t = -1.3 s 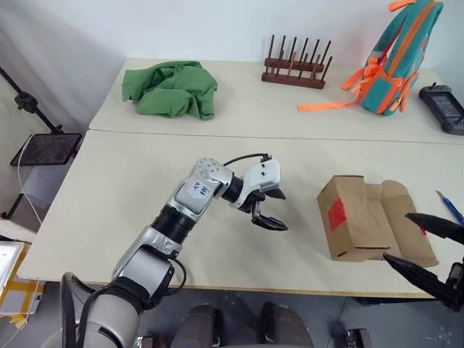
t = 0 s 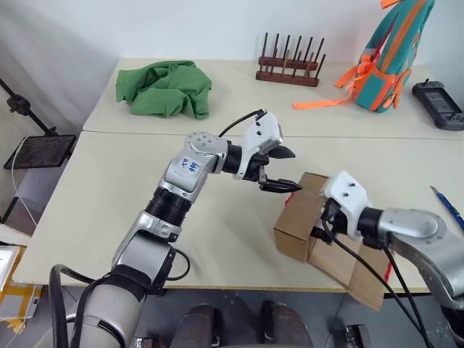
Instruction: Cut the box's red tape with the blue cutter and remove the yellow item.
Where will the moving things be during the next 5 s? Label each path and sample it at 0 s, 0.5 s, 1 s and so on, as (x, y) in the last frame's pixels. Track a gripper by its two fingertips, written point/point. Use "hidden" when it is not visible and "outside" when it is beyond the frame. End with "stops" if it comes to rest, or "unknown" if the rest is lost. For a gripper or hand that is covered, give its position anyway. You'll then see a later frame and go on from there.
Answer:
yellow item in white wrap: hidden hidden hidden (361, 229) (329, 192) (290, 170) (288, 171) (298, 174) (283, 181) (234, 174) (216, 163)
left gripper: (302, 188)/(296, 156) (290, 190)/(287, 158) (275, 191)/(276, 157) (263, 188)/(265, 154) (272, 177)/(271, 144) (280, 168)/(278, 144) (279, 158)/(277, 148) (243, 152)/(241, 148) (212, 164)/(210, 161) (244, 178)/(240, 163) (240, 172)/(231, 147)
right gripper: (293, 223)/(302, 210) (308, 226)/(317, 214) (330, 232)/(337, 221) (363, 233)/(370, 222) (330, 199)/(339, 185) (293, 178)/(302, 163) (292, 178)/(301, 163) (313, 178)/(325, 153) (349, 190)/(364, 150) (367, 211)/(385, 170) (381, 232)/(403, 191)

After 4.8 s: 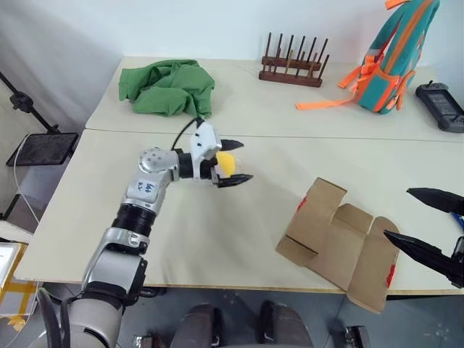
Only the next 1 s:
yellow item in white wrap: (224, 164) (205, 162) (183, 167)
left gripper: (253, 176)/(244, 145) (221, 166)/(211, 149) (191, 165)/(180, 157)
right gripper: (384, 232)/(406, 191) (377, 232)/(399, 191) (371, 230)/(392, 191)

